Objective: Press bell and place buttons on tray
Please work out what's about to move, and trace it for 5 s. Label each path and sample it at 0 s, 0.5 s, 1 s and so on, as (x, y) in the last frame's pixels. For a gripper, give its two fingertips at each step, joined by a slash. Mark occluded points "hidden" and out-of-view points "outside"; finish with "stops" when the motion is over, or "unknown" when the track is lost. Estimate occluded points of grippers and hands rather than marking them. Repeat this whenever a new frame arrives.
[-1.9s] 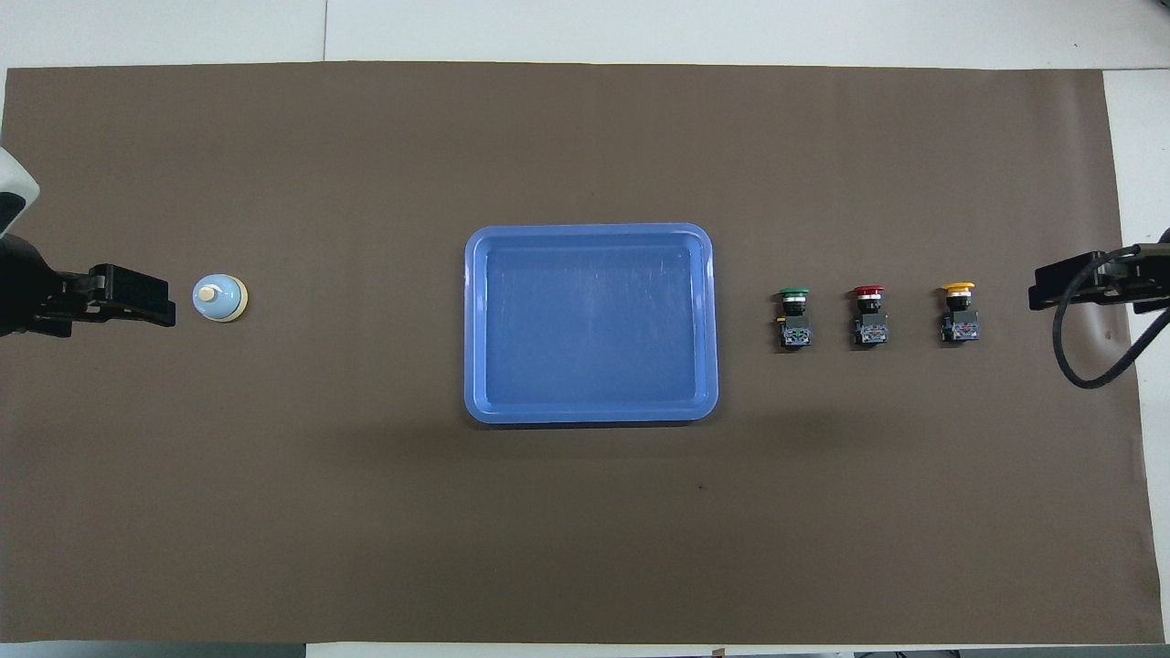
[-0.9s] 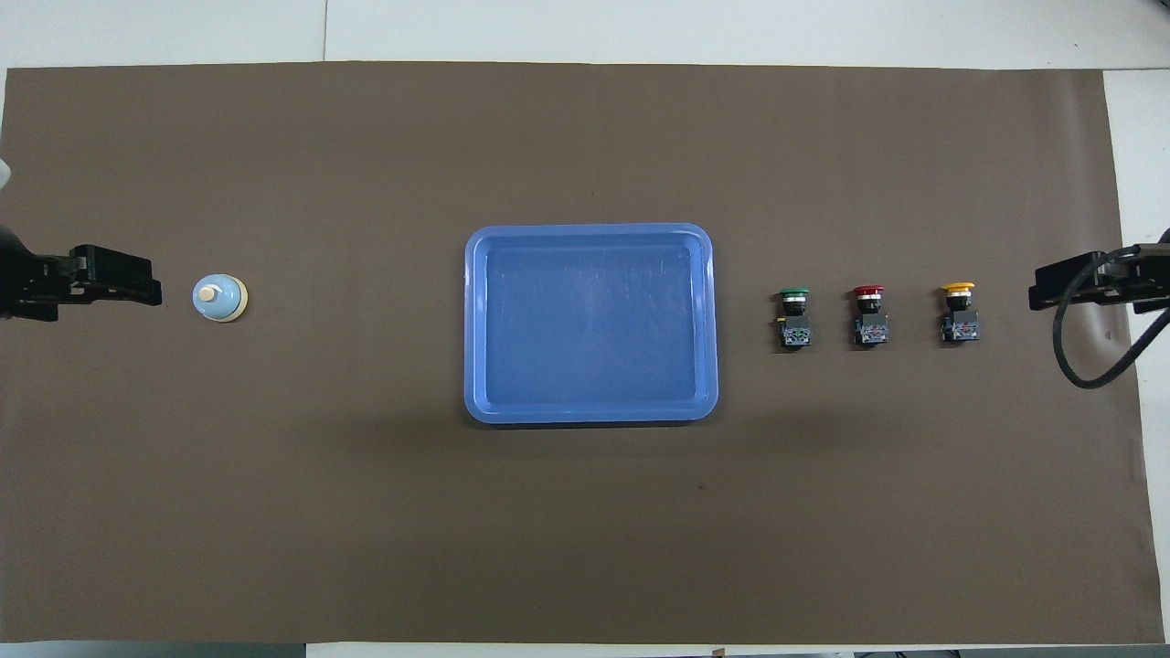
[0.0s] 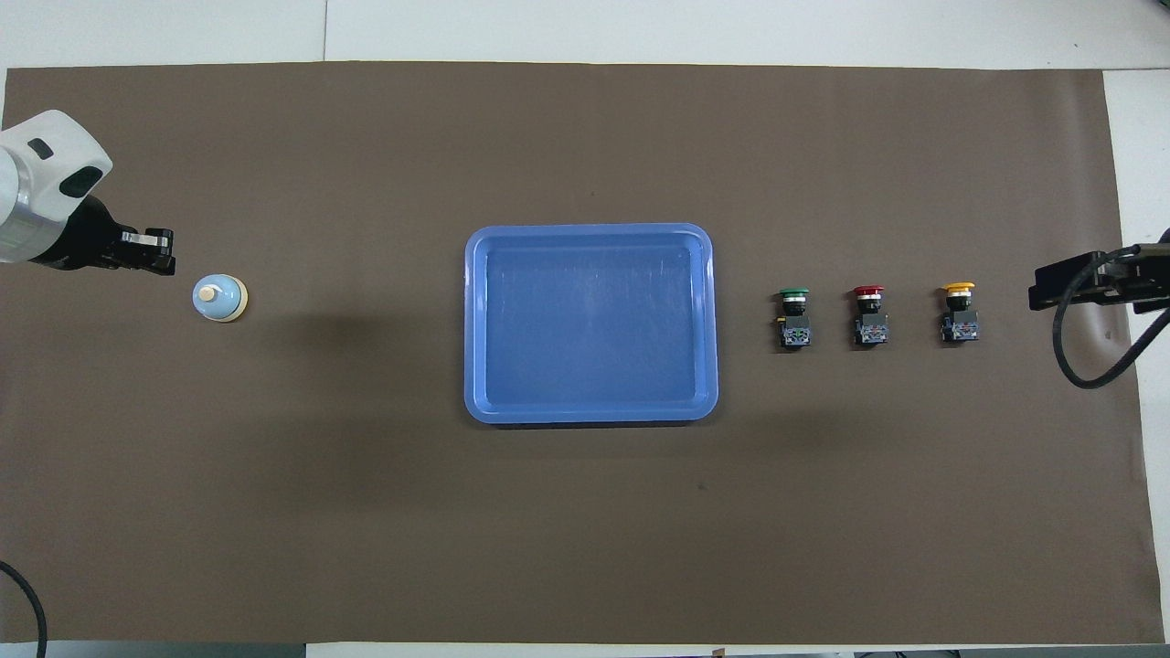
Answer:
robot's left gripper: (165, 265)/(164, 265) (174, 266)/(173, 266) (180, 274)/(179, 274) (190, 279)/(189, 279) (203, 287)/(203, 287) (199, 278)/(198, 278) (193, 274)/(192, 274) (116, 271)/(109, 270) (126, 311)/(44, 310) (159, 306)/(60, 303) (158, 319)/(55, 313)

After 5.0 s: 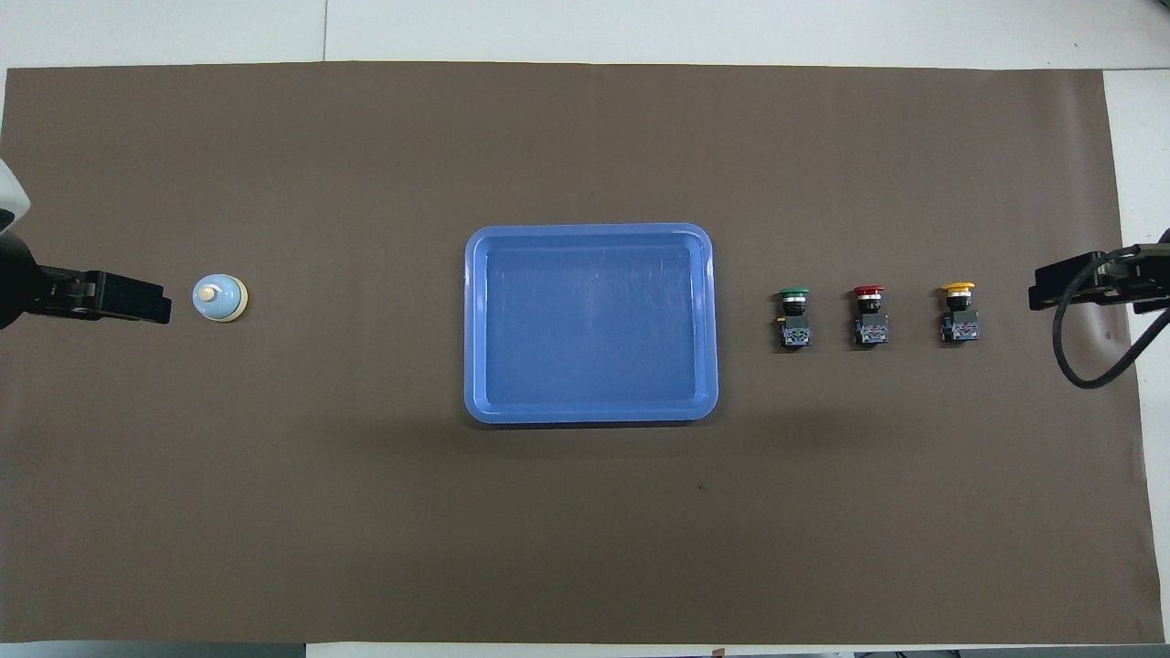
yellow push button: (958, 313) (958, 313) (958, 313) (958, 313) (958, 313) (958, 313) (958, 313) (958, 313) (958, 313) (958, 311) (930, 277)
robot's left gripper: (158, 319)/(55, 313) (189, 322)/(89, 312) stops
robot's right gripper: (1139, 300)/(1039, 298) (1139, 300)/(1039, 298) (1139, 300)/(1039, 298) (1139, 300)/(1039, 298) (1139, 300)/(1039, 298) (1165, 306)/(1066, 301) (1105, 270)/(1023, 270) (1015, 285)/(946, 287) (991, 316)/(925, 320) (978, 322)/(940, 323) (959, 294)/(929, 297)

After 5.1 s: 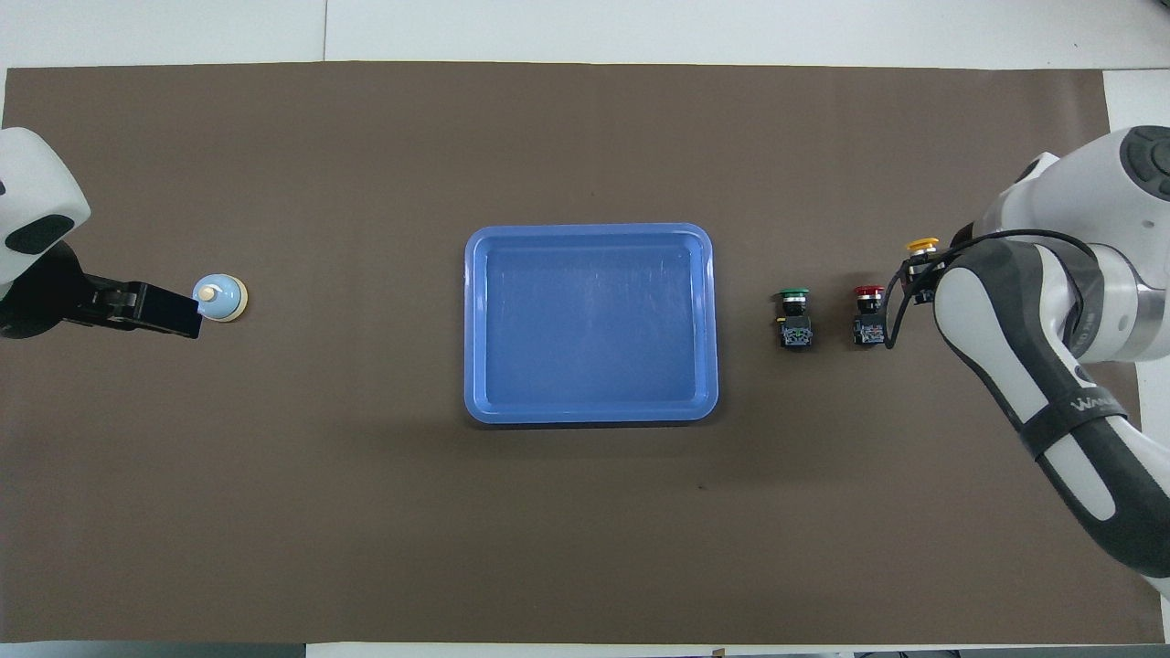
yellow push button: (925, 271) (909, 263) hidden hidden (695, 318) (695, 318) (695, 318) (695, 318) hidden hidden hidden
robot's right gripper: (946, 283)/(915, 287) (763, 300)/(731, 300) (706, 330)/(678, 328) (765, 303)/(701, 303) (868, 280)/(801, 285) (900, 294)/(835, 302) (880, 306)/(844, 310) (867, 280)/(843, 283) (708, 280)/(683, 280) (657, 293)/(635, 293) (666, 288)/(626, 287)

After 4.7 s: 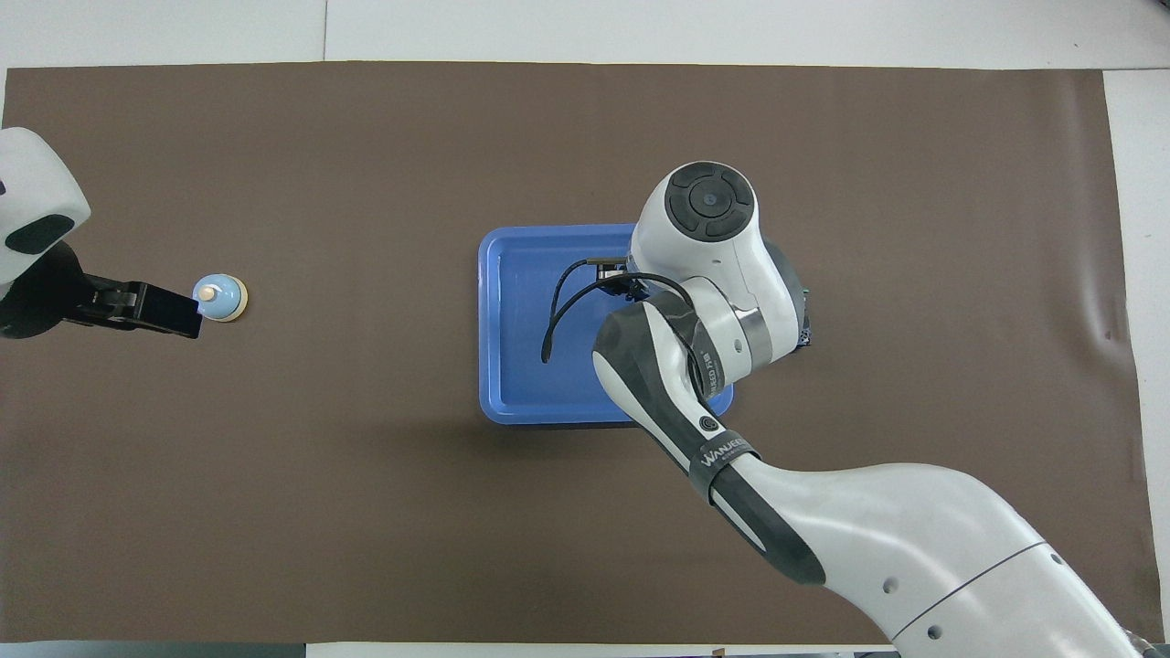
green push button: (793, 320) hidden hidden hidden (794, 317) (797, 311) hidden hidden hidden (605, 305) (605, 305)
robot's right gripper: (658, 289)/(636, 288) (705, 272)/(640, 272) (820, 260)/(754, 264) (832, 301)/(769, 305) (814, 307)/(779, 311) (806, 283)/(783, 286) (664, 308)/(639, 309) (605, 309)/(581, 308) (619, 290)/(593, 288) (651, 276)/(580, 273) (833, 249)/(740, 256)

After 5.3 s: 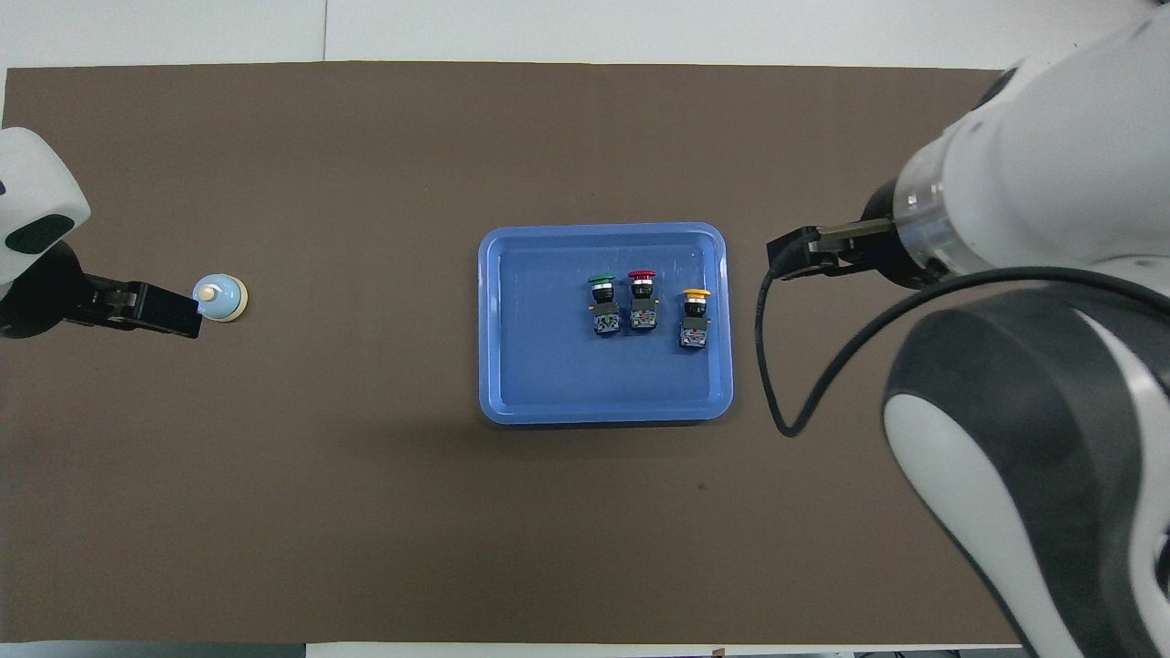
robot's left gripper: (191, 324)/(92, 315) (191, 324)/(92, 315) (191, 324)/(92, 315) (191, 324)/(92, 315) (191, 324)/(92, 315) (226, 310)/(130, 297) (150, 325)/(138, 326) (144, 304)/(143, 304) (166, 283)/(165, 283) (189, 274)/(188, 274) (198, 276)/(197, 276)
robot's right gripper: (975, 266)/(869, 277) (1120, 289)/(1011, 292) (1152, 331)/(1044, 328) (1161, 336)/(1054, 332) stops

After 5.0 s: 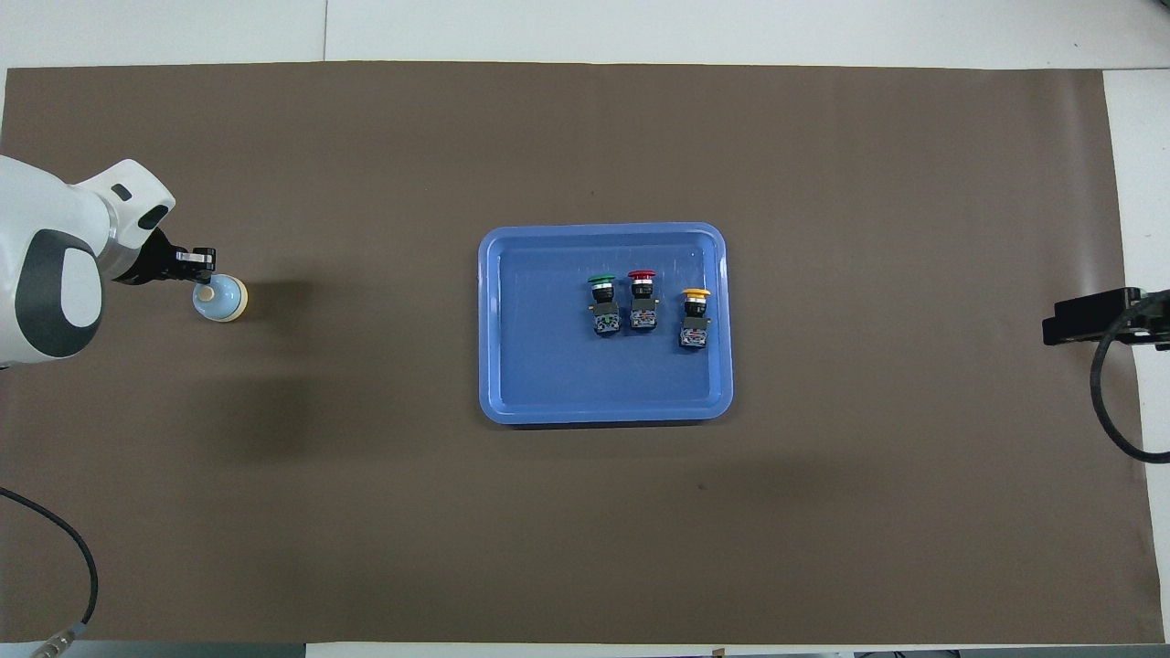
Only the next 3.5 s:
robot's left gripper: (197, 276)/(197, 276) (173, 264)/(173, 264) (200, 284)/(200, 284) (126, 260)/(125, 260) (36, 289)/outside (109, 291)/(8, 291) (113, 324)/(15, 324) (108, 328)/(9, 330)

